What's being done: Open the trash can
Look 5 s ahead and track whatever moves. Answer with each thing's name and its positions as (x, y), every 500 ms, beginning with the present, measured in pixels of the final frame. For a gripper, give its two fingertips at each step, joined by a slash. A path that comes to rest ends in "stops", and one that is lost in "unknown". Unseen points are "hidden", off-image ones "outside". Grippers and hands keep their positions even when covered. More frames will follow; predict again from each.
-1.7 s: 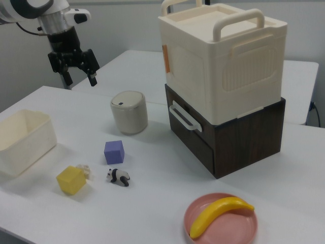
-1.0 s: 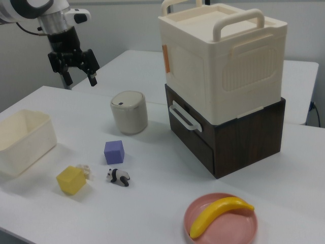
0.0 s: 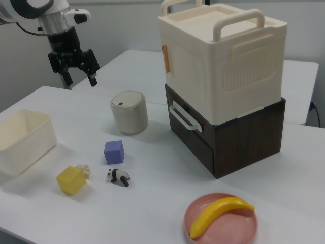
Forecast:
gripper: (94, 85)/(72, 84) (101, 86)/(79, 87) (118, 100)/(97, 102) (118, 105)/(97, 107) (121, 102)/(100, 104) (119, 104)/(105, 106) (112, 105)/(112, 105) (119, 94)/(119, 94) (126, 99)/(125, 99) (124, 98)/(123, 98) (120, 97)/(120, 97)

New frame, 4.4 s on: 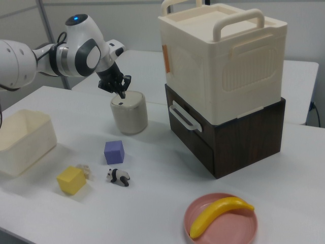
cream trash can lid: (127, 99) (127, 99) (127, 99) (127, 99) (127, 99) (127, 100) (128, 92) (130, 84) stops
gripper: (124, 97)/(124, 97) (120, 98)/(120, 98) (122, 97)/(122, 97) (122, 100)/(122, 100) (123, 103)/(122, 103) (123, 103)/(123, 103) (122, 91)/(122, 91) (119, 71)/(119, 71) (107, 66)/(106, 66) (83, 82)/(83, 82) (61, 83)/(61, 83)

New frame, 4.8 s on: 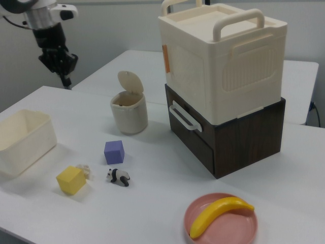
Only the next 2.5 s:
gripper: (68, 85)/(68, 85) (65, 84)/(57, 83) (70, 83)/(51, 81) (72, 83)/(50, 80) (74, 85)/(53, 83) (77, 85)/(55, 83)

